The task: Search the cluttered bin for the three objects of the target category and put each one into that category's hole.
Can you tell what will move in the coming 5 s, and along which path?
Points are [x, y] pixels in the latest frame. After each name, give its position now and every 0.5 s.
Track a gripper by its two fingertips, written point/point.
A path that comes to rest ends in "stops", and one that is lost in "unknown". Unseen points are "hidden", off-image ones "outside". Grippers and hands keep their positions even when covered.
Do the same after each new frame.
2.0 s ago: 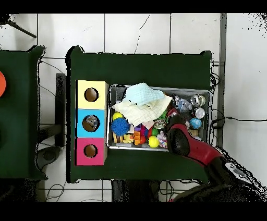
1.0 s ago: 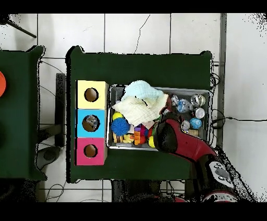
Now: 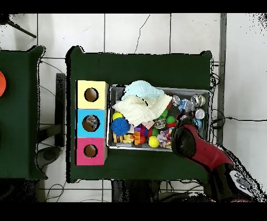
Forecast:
crushed clear plastic bottle: [187, 105] [187, 105] [186, 106] [186, 106] [187, 104] [190, 103] [190, 101] [191, 100] [191, 100] [183, 103] [173, 106]
red and silver can: [175, 100] [175, 100] [175, 100] [175, 100] [175, 100] [177, 100] [177, 100] [176, 100] [178, 100] [178, 101] [179, 104]
gripper: [188, 111]/[193, 117] [185, 115]/[190, 120] [183, 111]/[188, 117] [181, 110]/[186, 116] [183, 107]/[188, 113] [188, 106]/[193, 112] [190, 105]/[193, 107] [192, 104]/[194, 105] [190, 101]/[192, 103] [179, 102]/[181, 103] [172, 104]/[174, 106]

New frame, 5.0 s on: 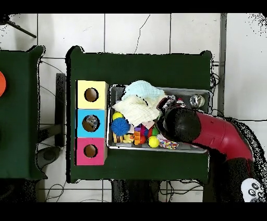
crushed clear plastic bottle: [175, 106] [150, 107] [130, 106] [117, 107] [110, 112] [104, 116] [101, 118] [101, 121] [97, 127] [93, 130] [93, 128]
gripper: [172, 104]/[174, 106] [153, 103]/[156, 104] [127, 103]/[130, 105] [116, 107]/[119, 109] [113, 111]/[116, 112] [105, 116]/[107, 117] [103, 117]/[105, 119] [105, 121]/[107, 122] [101, 126]/[103, 127] [94, 133]/[96, 134] [94, 130]/[96, 132]

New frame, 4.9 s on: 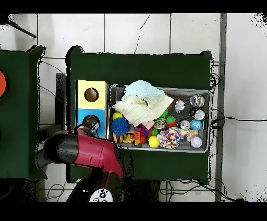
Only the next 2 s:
gripper: [94, 130]/[96, 132] [94, 128]/[95, 130] [90, 129]/[93, 131] [88, 127]/[95, 133] [90, 129]/[96, 135]

